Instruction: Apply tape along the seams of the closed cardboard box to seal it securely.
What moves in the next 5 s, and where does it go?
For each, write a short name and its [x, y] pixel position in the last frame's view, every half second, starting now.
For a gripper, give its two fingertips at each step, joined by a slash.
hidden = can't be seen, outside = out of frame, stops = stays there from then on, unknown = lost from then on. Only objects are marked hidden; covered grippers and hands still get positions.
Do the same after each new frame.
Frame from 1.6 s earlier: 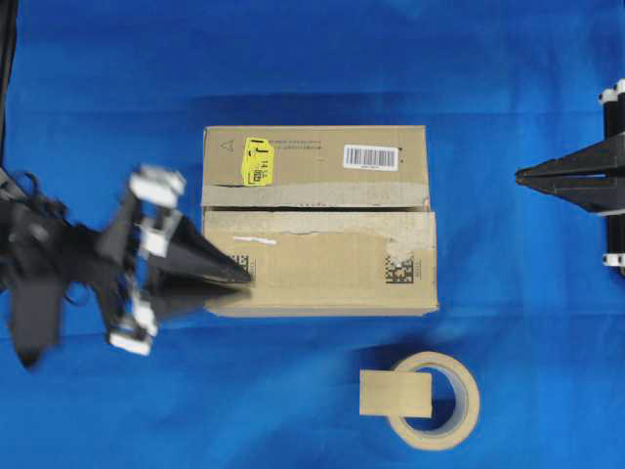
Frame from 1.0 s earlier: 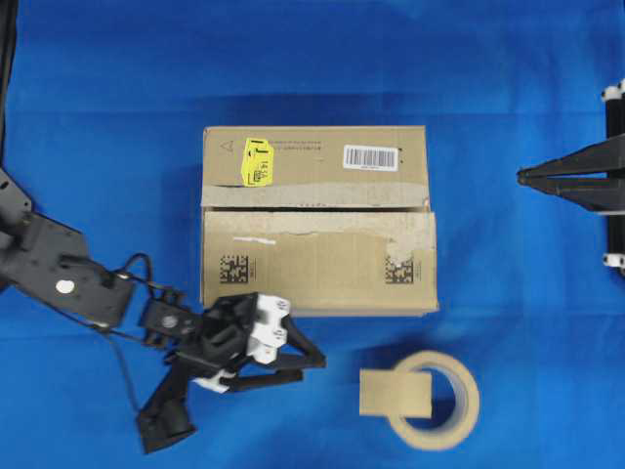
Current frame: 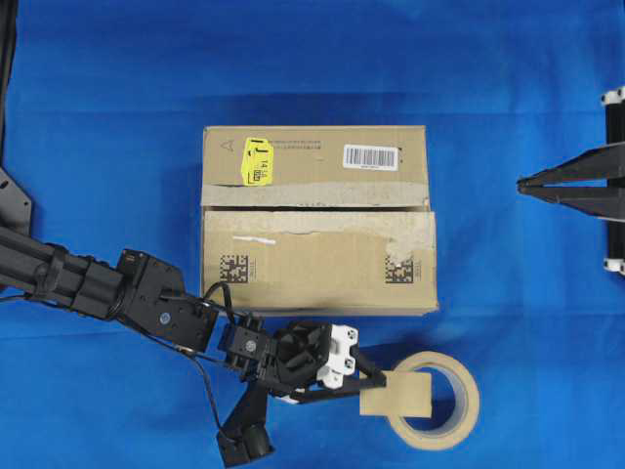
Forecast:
strip of beige tape: [395, 393] [396, 393] [399, 407] [394, 366] [371, 232] [346, 208] [331, 211] [325, 210] stops
robot's left gripper: [386, 388]/[364, 395] [374, 394]/[371, 394] [389, 405]/[386, 405] [383, 374]/[380, 375] [358, 214]/[356, 216] [339, 199]/[337, 202] [310, 205]/[308, 207] [298, 208]/[296, 210] stops
robot's right gripper: [531, 199]/[528, 176] [530, 200]/[527, 176] [528, 202]/[525, 178] [525, 206]/[522, 183] [520, 208]/[517, 184] [517, 209]/[514, 186] [508, 212]/[505, 189] [493, 215]/[490, 193] [462, 215]/[460, 193] [382, 238]/[380, 175] [312, 232]/[314, 174]

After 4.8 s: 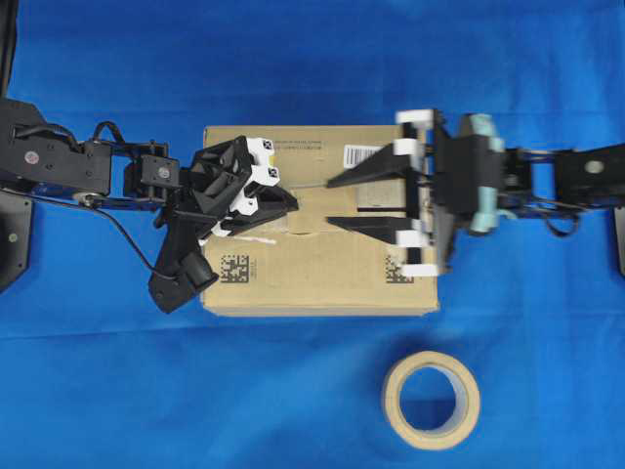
strip of beige tape: [322, 209] [322, 209] [322, 210] [321, 211] [318, 211] [314, 210] [311, 210] stops
robot's left gripper: [295, 207]/[293, 209] [295, 207]/[293, 209] [298, 207]/[295, 208] [290, 208]/[285, 211] [309, 200]/[279, 217] [305, 204]/[271, 219] [299, 205]/[264, 219] [295, 205]/[260, 219] [289, 207]/[254, 220] [278, 179]/[251, 207] [278, 163]/[272, 197]
robot's right gripper: [334, 231]/[334, 170] [307, 231]/[311, 176] [309, 231]/[313, 178] [318, 233]/[323, 180] [318, 233]/[324, 181] [318, 233]/[323, 182] [318, 234]/[324, 182] [319, 234]/[325, 183] [319, 234]/[325, 183] [321, 234]/[328, 183] [335, 216]/[339, 173]

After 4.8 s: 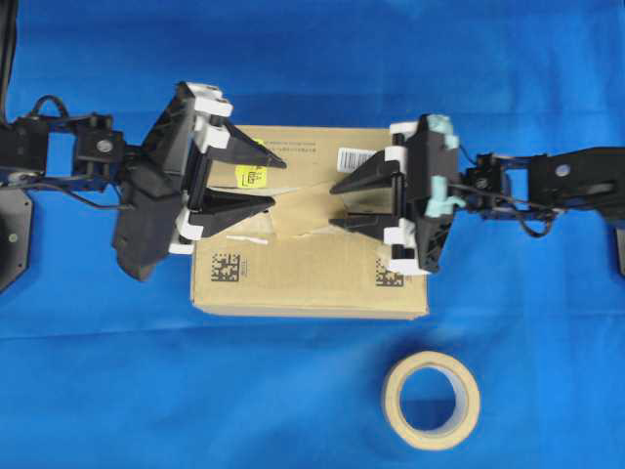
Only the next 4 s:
robot's left gripper: [283, 163]/[269, 204] [277, 185]/[277, 189] [294, 212]/[294, 216] [289, 210]/[288, 214] [257, 205]/[257, 208] [287, 214]/[287, 218] [295, 242]/[294, 246] [273, 242]/[273, 246] [265, 241]/[264, 245]
robot's right gripper: [334, 230]/[339, 177] [327, 191]/[329, 173] [299, 196]/[301, 179] [308, 205]/[311, 189] [348, 210]/[351, 194] [328, 202]/[330, 184] [303, 220]/[305, 204] [332, 233]/[335, 217] [357, 237]/[359, 222]

